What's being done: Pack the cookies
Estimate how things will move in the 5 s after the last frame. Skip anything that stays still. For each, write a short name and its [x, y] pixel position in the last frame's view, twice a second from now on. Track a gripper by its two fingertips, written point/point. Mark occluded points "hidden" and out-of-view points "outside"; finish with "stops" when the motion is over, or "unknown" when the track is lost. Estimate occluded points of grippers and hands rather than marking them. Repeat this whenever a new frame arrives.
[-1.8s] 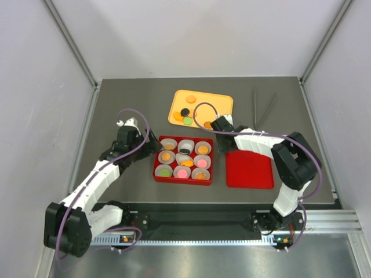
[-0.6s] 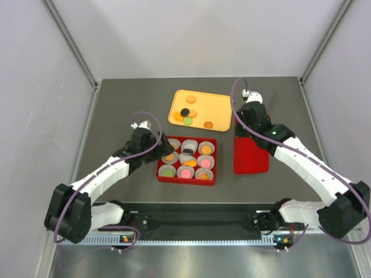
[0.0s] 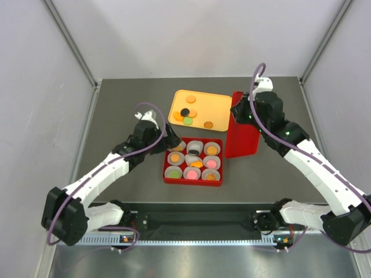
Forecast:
red tin lid: [245, 126] [232, 110] [225, 109] [220, 113] [219, 115] [209, 112] [195, 107] [192, 109] [196, 113] [199, 110] [204, 113]
robot's left gripper: [164, 146]/[181, 140] [179, 139]/[191, 132] [189, 122]/[204, 123] [197, 123]/[212, 128] [206, 124]/[209, 125] [202, 124]/[204, 124] [183, 106]/[185, 105] [182, 113]/[183, 111] [182, 115]/[183, 114] [181, 114]/[186, 107] [171, 80]/[181, 70]
robot's right gripper: [232, 109]/[232, 109] [221, 92]/[221, 92] [211, 92]/[211, 92] [206, 95]/[206, 95] [204, 100]/[204, 100] [206, 96]/[225, 96] [194, 157]/[211, 140] [188, 152]/[199, 134] [193, 137]/[201, 125] [200, 127]/[201, 127] [207, 130]/[208, 129]

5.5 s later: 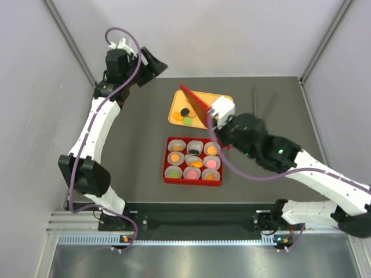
red tin lid: [205, 118] [200, 129] [195, 141] [190, 151] [191, 153] [192, 154] [192, 155] [192, 157] stops
robot's left gripper: [153, 75]/[166, 66] [141, 109]/[155, 102] [148, 139]/[162, 132] [154, 147]/[168, 142] [155, 152]/[169, 147] [157, 154]/[171, 150] [160, 156]/[174, 152] [160, 157]/[174, 153] [161, 157]/[175, 154] [162, 158]/[176, 155] [163, 159]/[177, 156]
robot's right gripper: [212, 127]/[213, 126] [211, 136]/[211, 136] [209, 141]/[209, 141] [208, 147]/[208, 147] [207, 149]/[207, 150] [211, 150]/[211, 151] [211, 152]/[211, 153] [212, 157]/[213, 159] [216, 157]/[218, 160] [220, 158]/[222, 161] [223, 163]/[228, 167]

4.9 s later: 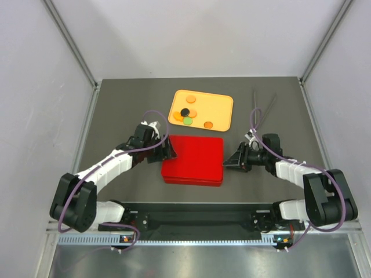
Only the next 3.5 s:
robot's left gripper: [163, 159]/[177, 156] [164, 161]/[179, 159] [165, 161]/[180, 159] [165, 160]/[180, 158] [165, 160]/[180, 158] [162, 161]/[179, 160] [156, 134]/[174, 133] [152, 138]/[170, 138]
robot's right gripper: [223, 163]/[226, 166] [220, 165]/[226, 169] [218, 168]/[223, 170] [217, 169]/[220, 170] [217, 168]/[220, 170] [217, 164]/[225, 166] [225, 127]/[241, 128] [238, 125]/[256, 126]

